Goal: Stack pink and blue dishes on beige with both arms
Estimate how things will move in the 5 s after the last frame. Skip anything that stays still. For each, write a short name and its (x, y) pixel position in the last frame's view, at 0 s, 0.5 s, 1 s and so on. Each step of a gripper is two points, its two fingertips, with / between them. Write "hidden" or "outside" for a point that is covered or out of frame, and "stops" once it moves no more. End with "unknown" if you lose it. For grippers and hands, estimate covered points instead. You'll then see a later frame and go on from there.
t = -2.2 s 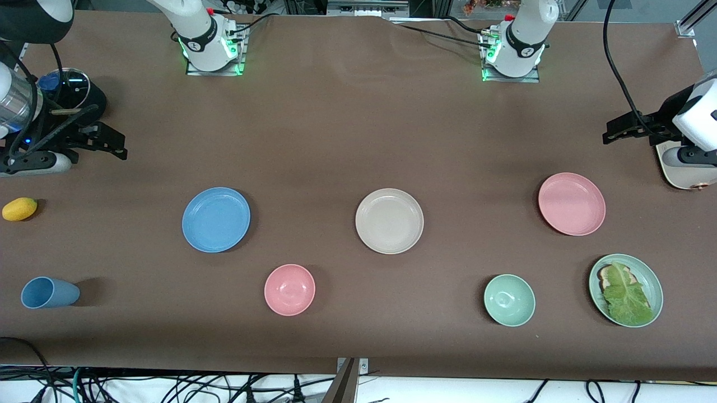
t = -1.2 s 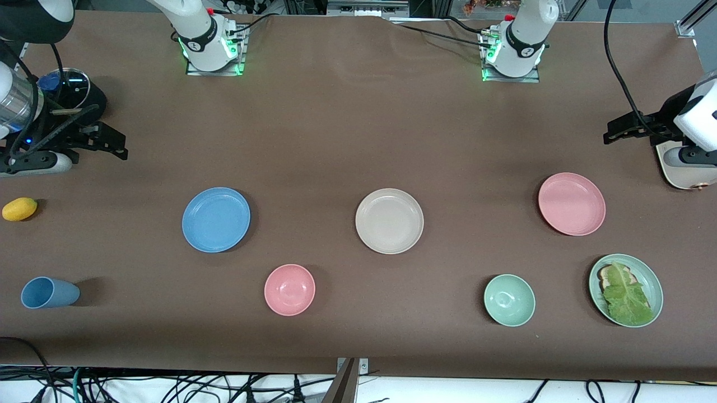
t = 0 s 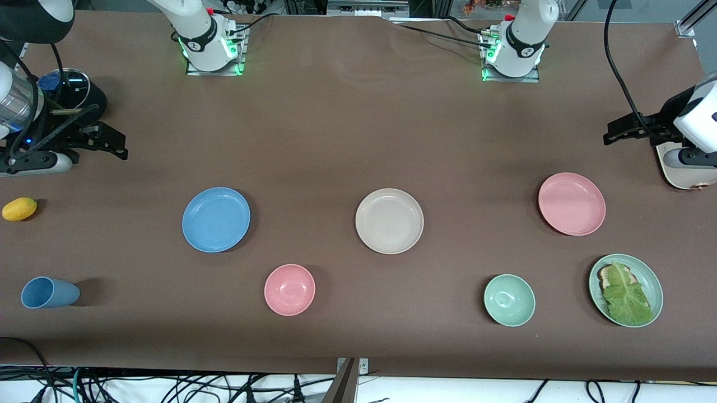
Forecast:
pink plate: (571, 204) (571, 204) (571, 204) (571, 204) (571, 204) (571, 204) (571, 204) (570, 203) (568, 203) (565, 199) (533, 209)
robot's left gripper: (607, 140)/(649, 141) (591, 156)/(630, 157) (565, 173)/(601, 175) (575, 187)/(609, 188) (594, 194)/(621, 200) (594, 197)/(614, 208) (594, 197)/(611, 207) (591, 199)/(607, 208) (589, 203)/(595, 207) (591, 204)/(592, 205) (562, 213)/(563, 214)

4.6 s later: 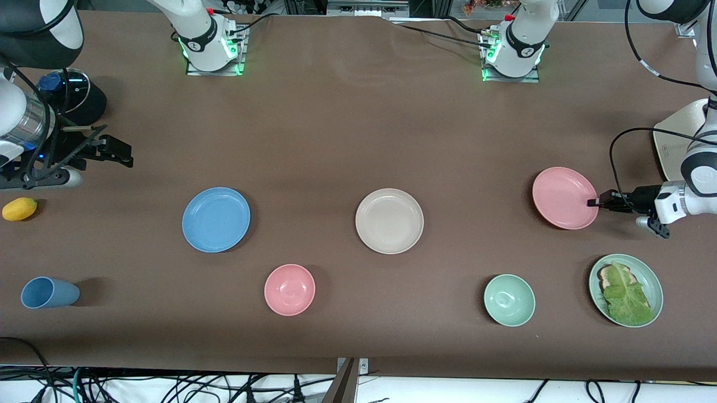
pink plate: (565, 198) (521, 214) (472, 225) (434, 228) (413, 223) (393, 217) stops
blue plate: (216, 219) (216, 219) (216, 219) (216, 219) (216, 219) (216, 219) (217, 220) (218, 222) (223, 223) (263, 219) (303, 215)
robot's left gripper: (589, 204)/(590, 205) (547, 218)/(548, 218) (498, 230)/(499, 230) (452, 231)/(453, 231) (427, 224)/(429, 225) (420, 216)/(421, 217) (415, 214)/(420, 215) (413, 212)/(431, 215) (453, 205)/(474, 209) (494, 202)/(520, 207) (539, 197)/(575, 203)
robot's right gripper: (87, 166)/(129, 163) (92, 170)/(134, 167) (114, 196)/(153, 194) (150, 229)/(184, 227) (163, 237)/(194, 234) (170, 228)/(198, 226) (179, 226)/(191, 225) (183, 225)/(185, 225) (182, 225)/(184, 225) (186, 226)/(188, 226) (244, 218)/(245, 218)

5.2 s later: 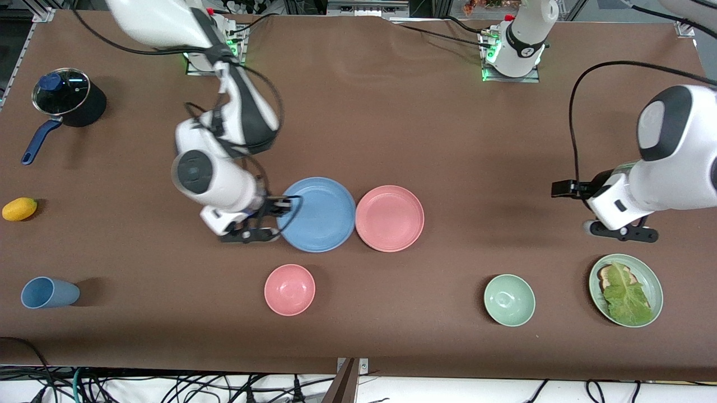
blue plate: (317, 214) (367, 212) (383, 216) (389, 218) stops
robot's left gripper: (555, 192)/(592, 198) (582, 181)/(624, 185) (612, 158)/(658, 161) (619, 147)/(668, 150) (622, 135)/(670, 138) (617, 128)/(663, 131) (613, 132)/(657, 134) stops
robot's right gripper: (278, 214)/(279, 214) (337, 203)/(338, 203) (354, 203)/(355, 204) (355, 208)/(357, 209) (344, 211)/(359, 214) (291, 222)/(323, 225) (204, 204)/(242, 204) (141, 157)/(179, 156) (120, 138)/(163, 136) (115, 140)/(158, 139) (109, 140)/(152, 138)

